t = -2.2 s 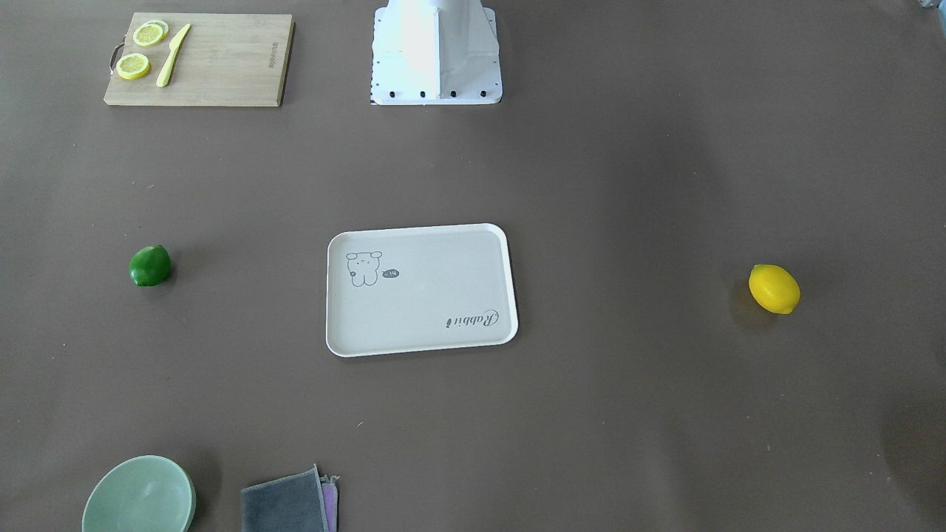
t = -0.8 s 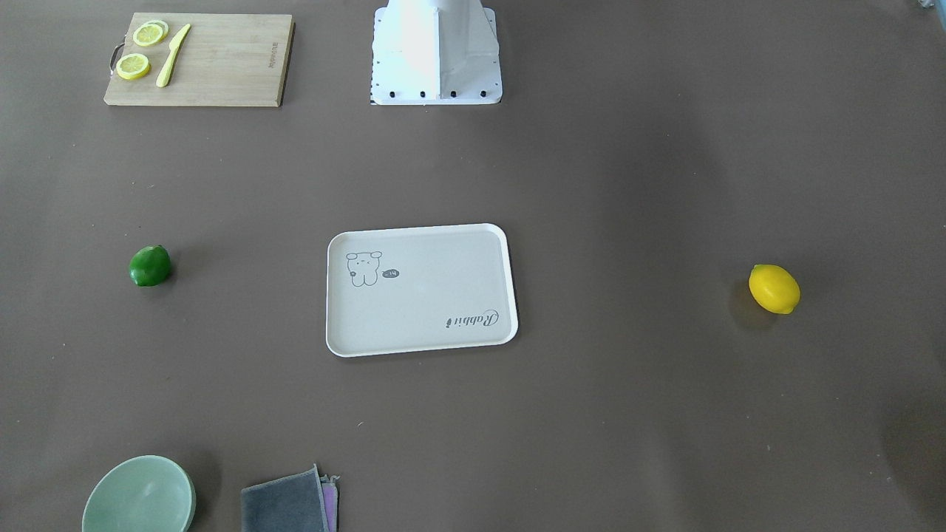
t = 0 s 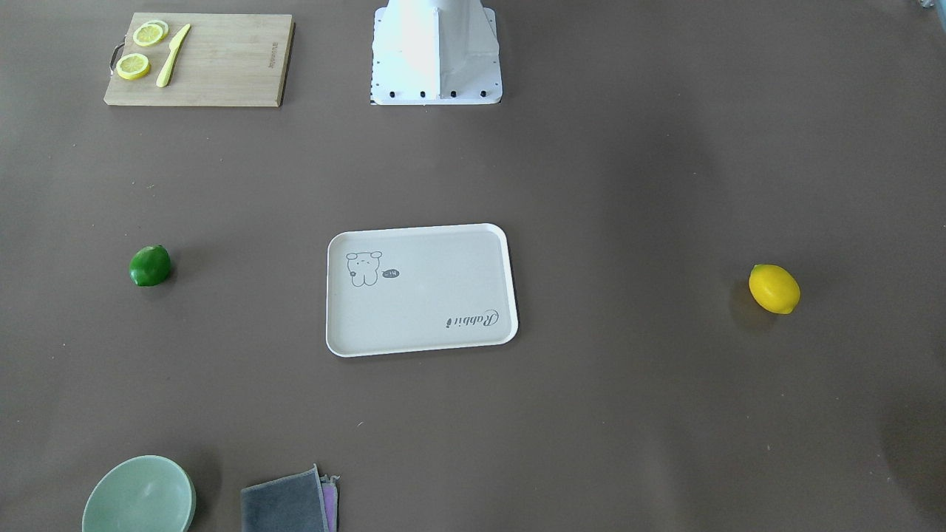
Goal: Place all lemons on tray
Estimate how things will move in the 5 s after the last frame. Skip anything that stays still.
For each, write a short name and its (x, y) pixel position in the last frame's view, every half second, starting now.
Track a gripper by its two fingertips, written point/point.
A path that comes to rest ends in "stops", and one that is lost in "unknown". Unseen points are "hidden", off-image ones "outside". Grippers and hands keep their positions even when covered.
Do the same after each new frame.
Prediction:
green lime: (151, 266) (151, 266) (151, 266) (151, 266) (151, 266) (151, 266) (160, 266) (177, 266) (260, 265) (343, 263) (367, 265)
robot's left gripper: outside outside outside outside outside outside/(920, 201) outside/(893, 230) (910, 244)/(854, 236) (862, 264)/(809, 260) (824, 285)/(776, 288) (815, 286)/(769, 291)
robot's right gripper: outside outside outside (36, 230)/outside (115, 255)/(62, 254) (153, 258)/(103, 257) (176, 265)/(134, 265) (191, 262)/(161, 263) (285, 255)/(256, 257) (366, 260)/(336, 262) (391, 262)/(361, 265)

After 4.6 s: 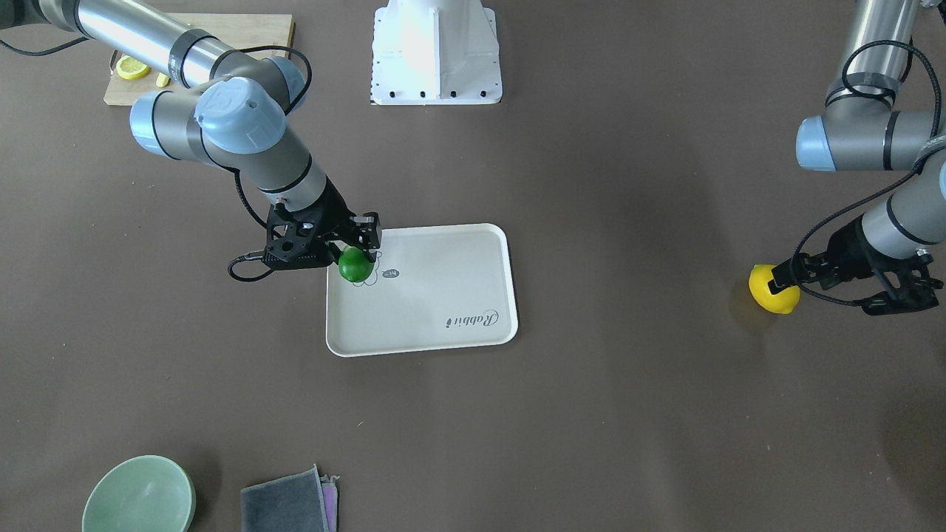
green lime: (355, 263) (369, 265) (373, 271) stops
yellow lemon: (774, 288) (774, 288) (771, 289) (752, 290) (691, 291) (558, 281) (503, 279) (482, 280) (465, 280) stops
robot's left gripper: (820, 286)/(772, 289) (814, 286)/(768, 291) (794, 288)/(751, 294) (772, 291)/(740, 296) (692, 291)/(660, 294) (563, 279)/(529, 281) (495, 276)/(459, 278) (481, 272)/(445, 274) (501, 268)/(452, 270) (631, 253)/(577, 249) (860, 236)/(797, 225)
robot's right gripper: (372, 261)/(342, 263) (391, 263)/(361, 266) (394, 266)/(354, 269) (395, 267)/(343, 271) (337, 284)/(283, 286) (255, 287)/(199, 290) (205, 276)/(149, 278) (198, 274)/(142, 275) (189, 271)/(134, 273) (104, 271)/(44, 274) outside

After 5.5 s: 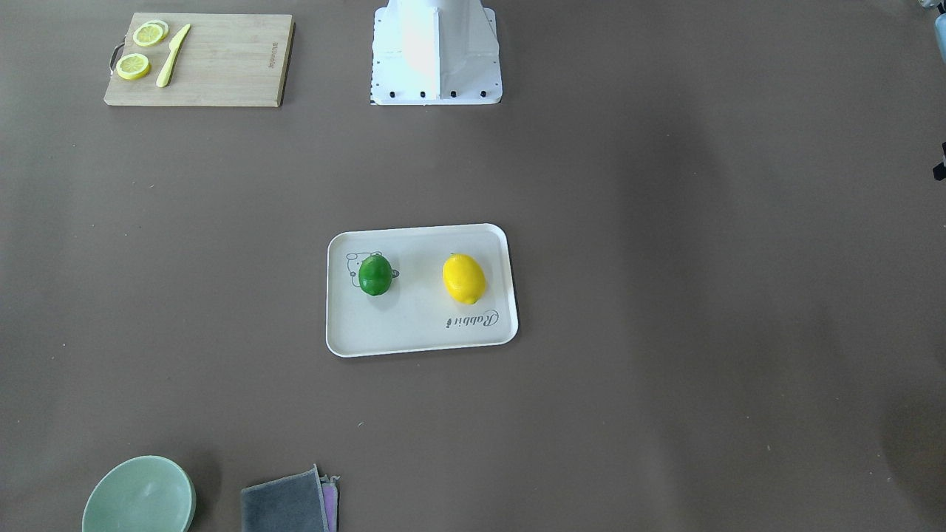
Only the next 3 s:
robot's left gripper: outside/(937, 179) outside outside/(941, 180) outside outside stops

